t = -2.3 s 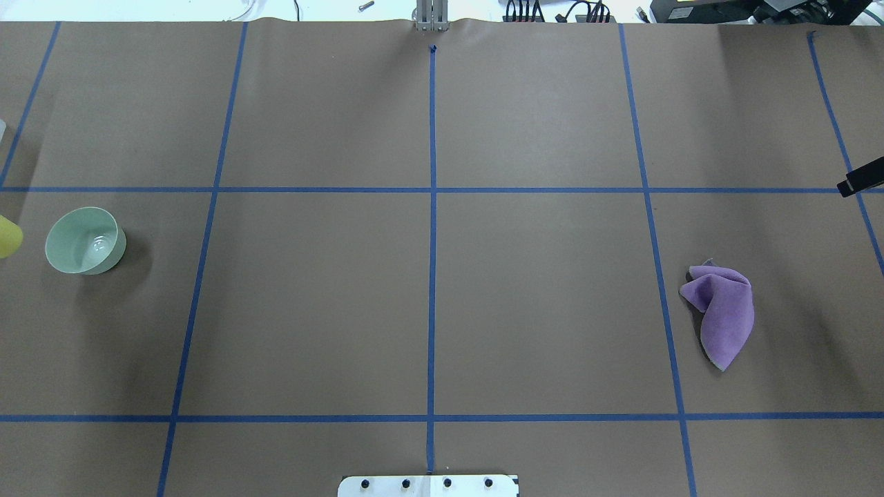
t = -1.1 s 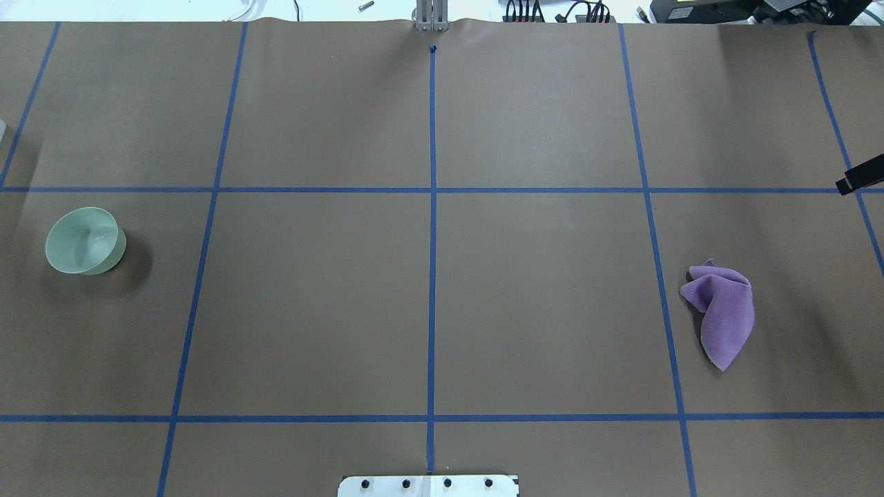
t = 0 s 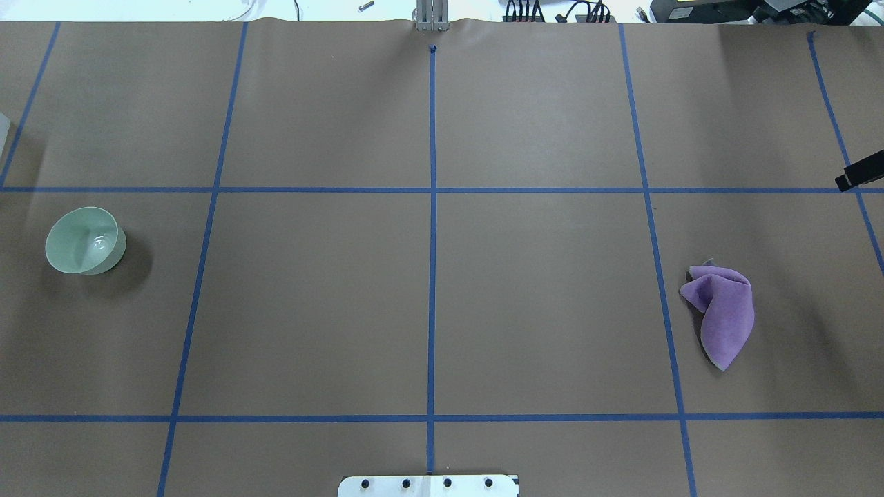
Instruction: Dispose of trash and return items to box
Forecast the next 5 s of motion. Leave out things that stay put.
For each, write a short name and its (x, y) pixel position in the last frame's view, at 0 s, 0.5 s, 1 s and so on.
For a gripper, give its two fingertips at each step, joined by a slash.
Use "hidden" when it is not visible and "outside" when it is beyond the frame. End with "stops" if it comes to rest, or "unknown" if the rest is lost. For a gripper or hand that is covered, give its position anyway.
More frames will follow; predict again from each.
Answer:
pale green bowl: (86, 242) (86, 242) (86, 242) (86, 242) (86, 242) (87, 243) (74, 222) (12, 145) hidden hidden hidden
left gripper: outside outside (12, 110)/(7, 120) (46, 154)/(40, 163) (93, 214)/(86, 224) (93, 226)/(86, 234) (88, 222)/(83, 231) outside outside outside outside

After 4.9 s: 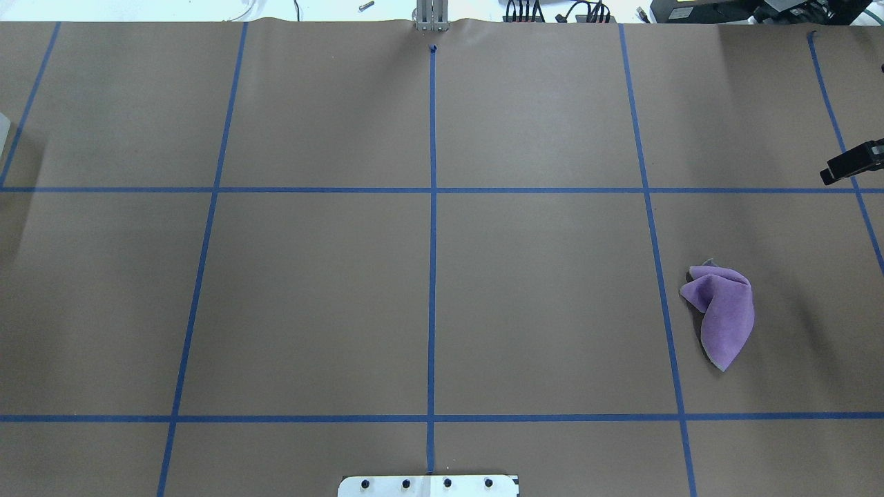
purple cloth: (722, 311) (722, 311) (722, 311) (722, 311) (722, 311) (722, 311) (722, 311) (722, 311) (724, 300) (813, 266) hidden
right gripper: (820, 173)/(826, 185) (819, 172)/(824, 184) (809, 175)/(814, 187) (777, 188)/(782, 200) (746, 201)/(750, 213) (730, 231)/(734, 244) (733, 272)/(738, 285) (732, 283)/(738, 295) (740, 277)/(747, 289) outside outside

